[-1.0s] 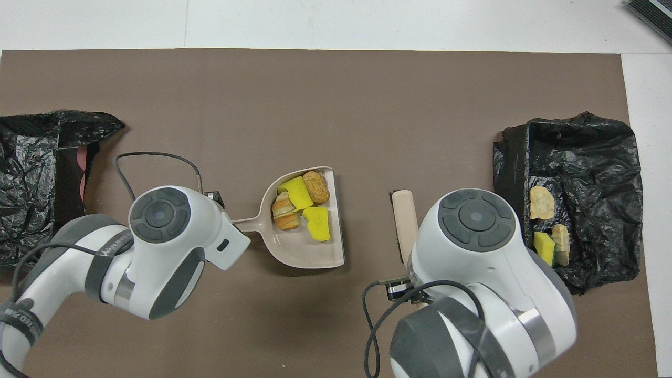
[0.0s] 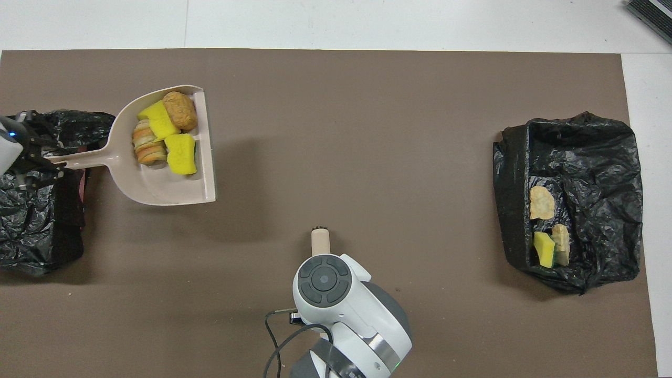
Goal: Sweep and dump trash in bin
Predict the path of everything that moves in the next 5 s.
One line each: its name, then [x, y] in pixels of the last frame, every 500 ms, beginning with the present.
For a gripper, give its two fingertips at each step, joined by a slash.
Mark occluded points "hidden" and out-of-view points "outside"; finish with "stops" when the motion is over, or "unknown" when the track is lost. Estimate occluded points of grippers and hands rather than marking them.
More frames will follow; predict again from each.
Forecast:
beige dustpan: [153, 147] [135, 152] [27, 192] [3, 197] [1, 200] hidden [15, 170] [45, 156] [103, 131] [185, 120] [259, 129]
beige hand brush: [324, 296] [326, 297] [331, 290] [331, 284] stops
brown bread roll: [180, 110] [163, 114] [57, 152] [8, 159] [25, 147] [40, 138] [40, 138] hidden hidden hidden [40, 138]
yellow sponge piece: [159, 120] [141, 124] [33, 159] hidden [3, 159] [17, 159] hidden hidden [17, 159] hidden [17, 159]
yellow sponge piece: [181, 153] [163, 159] [50, 199] [3, 206] [9, 197] [10, 203] [14, 203] [14, 203] [14, 203] hidden [14, 203]
striped croissant: [148, 143] [131, 147] [19, 181] hidden hidden [2, 175] hidden hidden hidden hidden [1, 180]
robot's left gripper: [65, 170]/[64, 155] outside outside outside outside outside outside outside [70, 199]/[53, 195] [188, 190]/[171, 190] [272, 193]/[256, 193]
robot's right gripper: [332, 319]/[320, 320] [342, 317]/[330, 318] [340, 310]/[329, 311] [343, 303]/[326, 304] [377, 255]/[336, 252] [489, 185]/[444, 183] [583, 187]/[531, 187] [642, 195]/[585, 195] [648, 192]/[591, 197] [656, 193]/[597, 198] [656, 194]/[597, 199]

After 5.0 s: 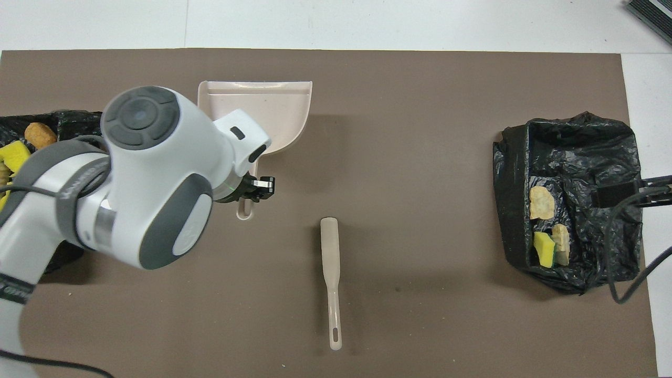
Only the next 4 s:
beige dustpan: [254, 129] [302, 124] [323, 145] stops
robot's left gripper: [264, 194]/[248, 194] [312, 183]/[298, 184] [333, 196]/[320, 197] [319, 170]/[278, 177] [239, 134]/[198, 147] [144, 142]/[100, 149] [87, 147]/[36, 149] [65, 178]/[7, 176] [66, 194]/[9, 192]

